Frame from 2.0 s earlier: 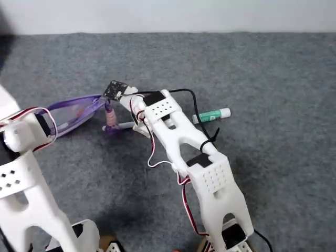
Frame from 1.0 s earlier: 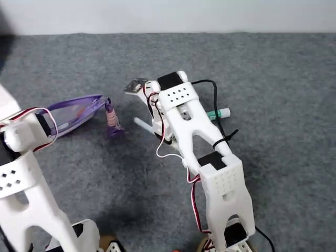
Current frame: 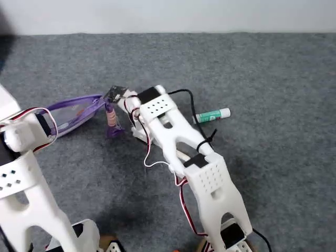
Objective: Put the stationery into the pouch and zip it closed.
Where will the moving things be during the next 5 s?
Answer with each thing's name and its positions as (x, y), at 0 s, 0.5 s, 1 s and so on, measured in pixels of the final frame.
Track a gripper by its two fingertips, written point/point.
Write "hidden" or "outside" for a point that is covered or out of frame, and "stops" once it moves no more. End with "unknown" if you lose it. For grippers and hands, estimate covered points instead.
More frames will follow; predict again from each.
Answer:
cream pen with pale blue cap: (165, 146) (158, 140) (123, 131) (119, 128) (103, 108) (67, 76) (66, 94) (68, 114) (69, 121) stops
right gripper: (147, 139)/(152, 132) (143, 127)/(149, 122) (109, 118)/(121, 111) (107, 114)/(120, 106) (95, 97)/(108, 91) (59, 67)/(74, 62) (97, 77)/(112, 74) (152, 84)/(170, 82) (190, 108)/(207, 97) (206, 128)/(219, 107) (207, 128)/(215, 108)

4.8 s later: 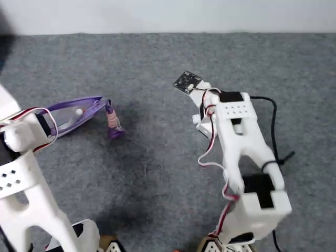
green and white glue stick: (212, 116) (208, 119) (208, 119) hidden hidden (209, 134) (203, 137) (197, 155) (172, 148) (132, 119) (96, 96)
right gripper: (207, 128)/(217, 107) (207, 130)/(213, 109) (208, 127)/(211, 109) (204, 127)/(209, 111) (198, 129)/(206, 113) (196, 133)/(203, 121) (190, 138)/(198, 128) (185, 152)/(194, 143) (160, 143)/(172, 135) (119, 114)/(134, 105) (81, 91)/(100, 82)

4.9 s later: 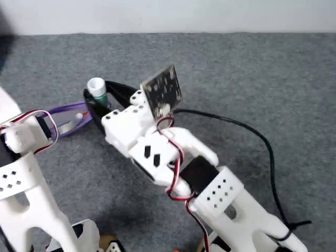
purple mesh zipper pouch: (70, 119) (70, 119) (70, 120) (71, 121) (72, 121) (77, 121) (81, 121) stops
cream pen with pale blue cap: (70, 124) (70, 124) (72, 123) (77, 121) (79, 120) (83, 120) (88, 119) stops
green and white glue stick: (100, 96) (79, 99) (69, 110) (67, 127) (68, 126) (71, 125) (74, 125) stops
left gripper: (41, 124)/(45, 129) (41, 124)/(45, 129) (42, 124)/(45, 129) (43, 124)/(46, 129) (43, 124)/(46, 129) (48, 124)/(51, 129) (54, 124)/(57, 130) stops
right gripper: (86, 91)/(104, 82) (63, 93)/(80, 82) (57, 105)/(75, 89) (61, 122)/(83, 100) (111, 120)/(113, 112) (112, 120)/(122, 110) (114, 121)/(131, 109) (116, 126)/(131, 115) (118, 132)/(131, 122) (120, 133)/(131, 125) (120, 130)/(130, 123)

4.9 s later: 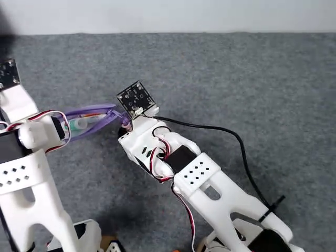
purple mesh zipper pouch: (83, 122) (83, 122) (92, 121) (138, 117) (180, 122) (199, 134) (212, 131) (219, 131) (223, 132) (220, 107) (208, 109)
cream pen with pale blue cap: (90, 120) (90, 120) (90, 120) hidden hidden (186, 131) (195, 129) hidden hidden hidden hidden
green and white glue stick: (74, 124) (74, 124) (74, 124) hidden (173, 103) hidden hidden hidden (235, 133) (227, 102) (214, 108)
left gripper: (55, 124)/(58, 129) (55, 124)/(58, 129) (65, 123)/(68, 128) (114, 115)/(119, 120) (127, 107)/(175, 115) (117, 101)/(167, 117) (130, 113)/(169, 146) (162, 123)/(188, 157) (192, 121)/(204, 156) (196, 119)/(200, 123) (184, 124)/(187, 129)
right gripper: (120, 130)/(131, 123) (118, 130)/(129, 123) (117, 135)/(129, 128) (124, 164)/(136, 156) (145, 165)/(162, 157) (174, 157)/(192, 153) (190, 150)/(207, 148) (192, 152)/(208, 148) (195, 157)/(209, 151) (206, 151)/(220, 145) (230, 122)/(243, 117)

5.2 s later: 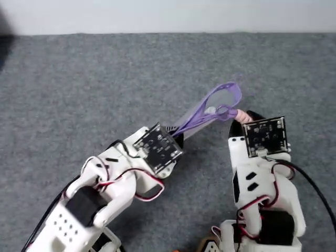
purple mesh zipper pouch: (204, 113) (195, 124) (192, 128) (189, 128) (182, 127) (172, 126) (166, 130) (162, 140) (158, 149) (151, 153) (142, 155)
cream pen with pale blue cap: hidden (197, 134) hidden hidden hidden hidden hidden hidden (156, 168) hidden hidden
green and white glue stick: (209, 112) hidden hidden (196, 127) hidden hidden hidden hidden hidden hidden hidden
left gripper: (178, 128)/(183, 132) (160, 137)/(163, 139) (146, 127)/(176, 146) (157, 117)/(185, 140) (159, 119)/(179, 137) (158, 124)/(168, 134) (155, 127)/(163, 134) (148, 127)/(164, 139) (141, 127)/(165, 143) (129, 130)/(155, 147) (116, 135)/(141, 151)
right gripper: (235, 119)/(248, 111) (255, 109)/(268, 105) (224, 112)/(236, 106) (207, 117)/(219, 109) (212, 106)/(223, 99) (222, 92)/(233, 85) (221, 86)/(231, 80) (203, 92)/(211, 87) (184, 98)/(191, 94) (166, 109)/(171, 104) (147, 121)/(151, 115)

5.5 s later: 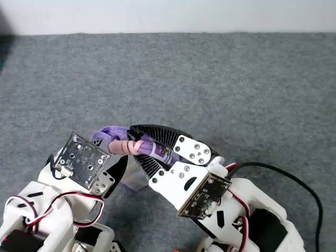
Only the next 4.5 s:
purple mesh zipper pouch: (134, 156) (137, 147) (139, 126) (145, 123) (148, 128) (146, 129) (146, 123) (146, 121) stops
cream pen with pale blue cap: hidden (141, 163) (148, 133) hidden hidden hidden hidden hidden hidden hidden
left gripper: (103, 139)/(128, 155) (89, 130)/(117, 140) (78, 123)/(109, 129) (83, 124)/(114, 130) (105, 121)/(137, 132) (126, 116)/(153, 127) (135, 117)/(145, 121) (136, 118)/(141, 121) (135, 118)/(140, 121) (131, 117)/(136, 119)
right gripper: (128, 132)/(132, 126) (155, 78)/(161, 72) (151, 36)/(158, 30) (150, 42)/(157, 37) (148, 57)/(156, 52) (145, 61)/(153, 56) (161, 87)/(170, 81) (173, 130)/(182, 123) (153, 144)/(162, 137) (142, 135)/(151, 129)

